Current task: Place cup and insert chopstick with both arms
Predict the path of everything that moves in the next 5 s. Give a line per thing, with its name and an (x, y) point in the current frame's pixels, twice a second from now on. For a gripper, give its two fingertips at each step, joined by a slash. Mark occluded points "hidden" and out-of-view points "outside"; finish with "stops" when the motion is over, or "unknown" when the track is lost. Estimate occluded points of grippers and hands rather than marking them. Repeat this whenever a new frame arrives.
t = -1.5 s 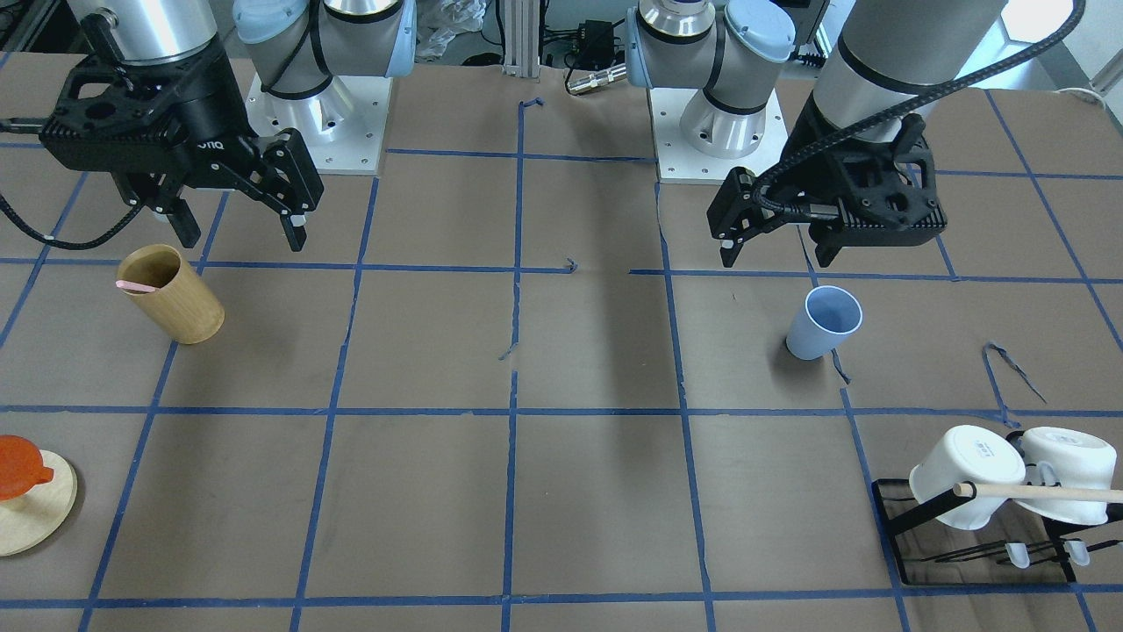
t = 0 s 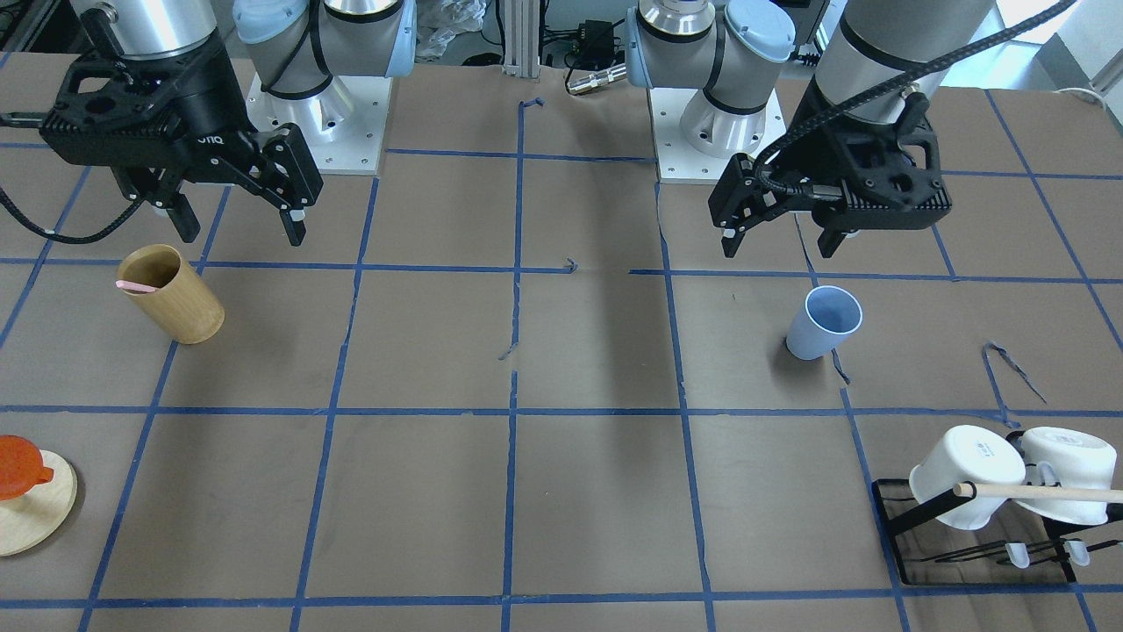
light blue cup: (823, 323) (823, 323) (823, 323) (823, 323) (823, 323) (823, 323) (823, 323) (823, 323) (823, 323) (803, 329) (640, 374)
robot's left gripper: (818, 250)/(731, 250) (819, 247)/(732, 247) (818, 246)/(731, 245) (824, 244)/(736, 244) (834, 242)/(748, 243) (840, 290)/(769, 294) (844, 313)/(783, 317) (824, 308)/(771, 310) (800, 312)/(790, 312) (776, 331)/(773, 332) (617, 353)/(613, 353)
robot's right gripper: (302, 232)/(206, 231) (310, 217)/(214, 220) (309, 218)/(214, 221) (309, 224)/(214, 226) (310, 224)/(216, 227) (309, 225)/(215, 228) (309, 224)/(215, 227) (309, 223)/(215, 226) (308, 221)/(214, 228) (318, 205)/(227, 212) (236, 221)/(144, 234)

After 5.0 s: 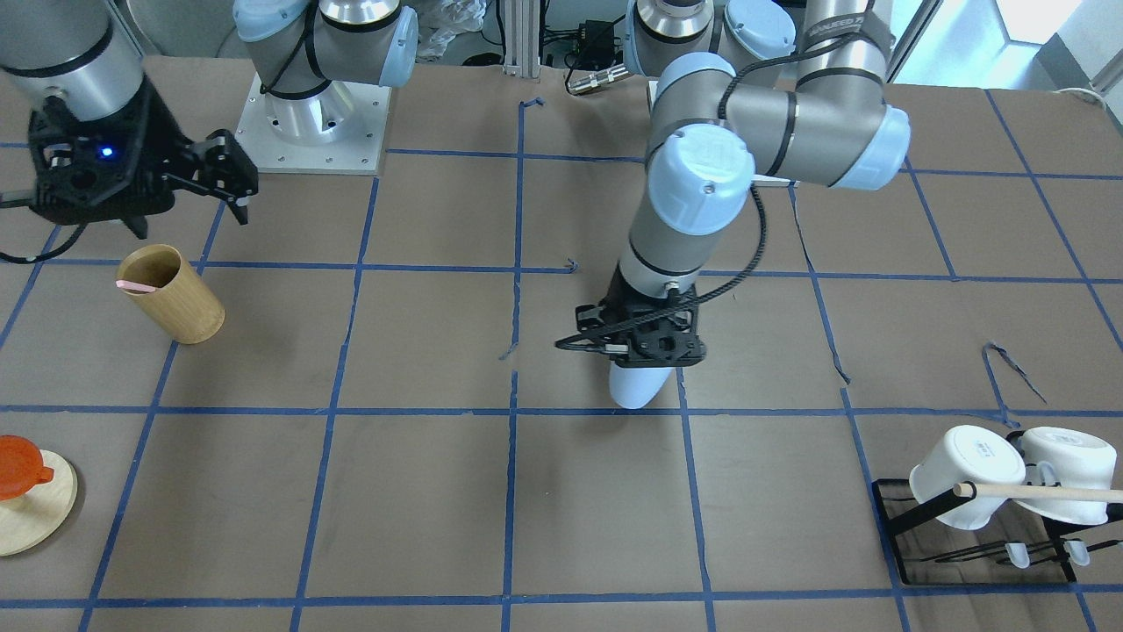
light blue cup: (640, 374) (597, 397) (554, 420) (511, 443) (497, 446) stops
pink chopstick: (147, 290) (147, 290) (147, 290) (147, 290) (144, 290) (144, 290) (143, 289) (141, 287) (139, 285) (194, 284) (275, 284)
robot's left gripper: (619, 353)/(615, 353) (523, 398)/(519, 398) (489, 420)/(485, 419) (483, 420)/(477, 420) (495, 436)/(447, 430) (538, 404)/(453, 395) (646, 274)/(563, 274) (730, 232)/(649, 227) (781, 241)/(697, 234) stops
robot's right gripper: (238, 221)/(146, 234) (191, 249)/(106, 271) (165, 260)/(83, 286) (149, 274)/(78, 298) (134, 281)/(89, 296) (139, 283)/(96, 293) (149, 287)/(113, 294) (134, 291)/(122, 293) (117, 284)/(109, 285) (74, 259)/(64, 261) (127, 214)/(116, 215)

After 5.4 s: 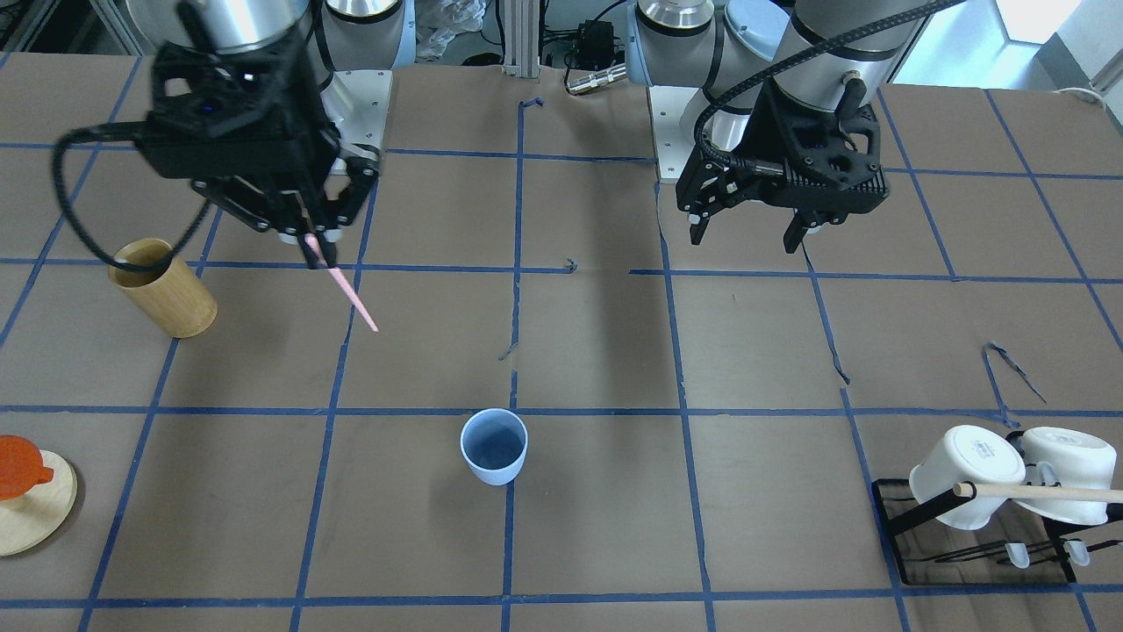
pink chopstick: (342, 284) (396, 335) (449, 386) (480, 416) (490, 426) (492, 443) (477, 469) stops
robot's left gripper: (782, 246)/(698, 239) (788, 244)/(703, 237) (786, 243)/(700, 235) (782, 241)/(697, 233) (787, 242)/(701, 234) (787, 241)/(702, 233) (787, 240)/(701, 232) (791, 236)/(705, 229) (794, 230)/(707, 222) stops
robot's right gripper: (326, 261)/(316, 262) (450, 336)/(440, 336) (470, 386)/(461, 387) (479, 401)/(470, 402) (486, 425)/(478, 426) (499, 421)/(490, 422) (507, 408)/(443, 412) (384, 351)/(285, 358) (252, 310)/(157, 312) (263, 301)/(173, 308) (300, 267)/(206, 277)

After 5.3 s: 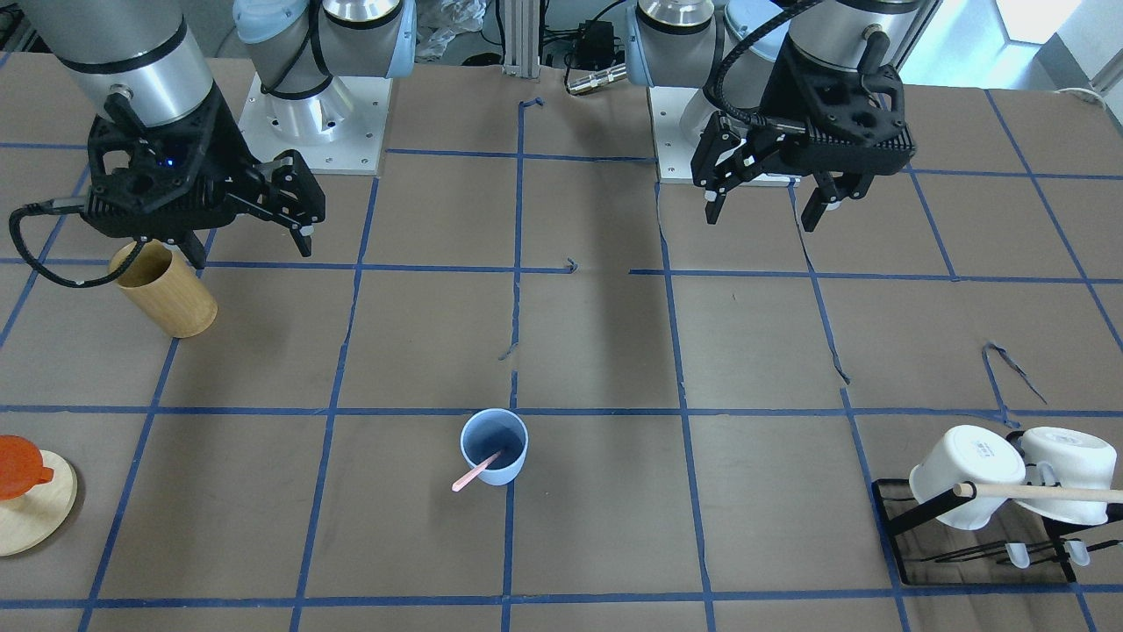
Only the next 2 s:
robot's right gripper: (305, 251)/(208, 261) (306, 222)/(209, 232) (303, 218)/(204, 228) stops

